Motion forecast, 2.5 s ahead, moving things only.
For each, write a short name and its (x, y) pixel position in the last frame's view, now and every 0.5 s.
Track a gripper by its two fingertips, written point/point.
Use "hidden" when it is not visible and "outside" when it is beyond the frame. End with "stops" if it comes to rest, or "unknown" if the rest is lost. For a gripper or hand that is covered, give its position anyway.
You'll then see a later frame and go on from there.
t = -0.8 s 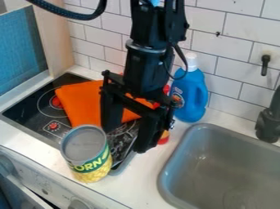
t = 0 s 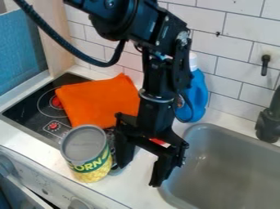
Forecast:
yellow and green corn can: (87, 154) (73, 148) (59, 142) (42, 136) (23, 131) (20, 130)
black robot gripper: (122, 166)/(155, 185) (103, 157)/(135, 175) (85, 148)/(115, 166) (65, 137)/(93, 154) (46, 131)/(74, 148) (42, 124)/(69, 139)

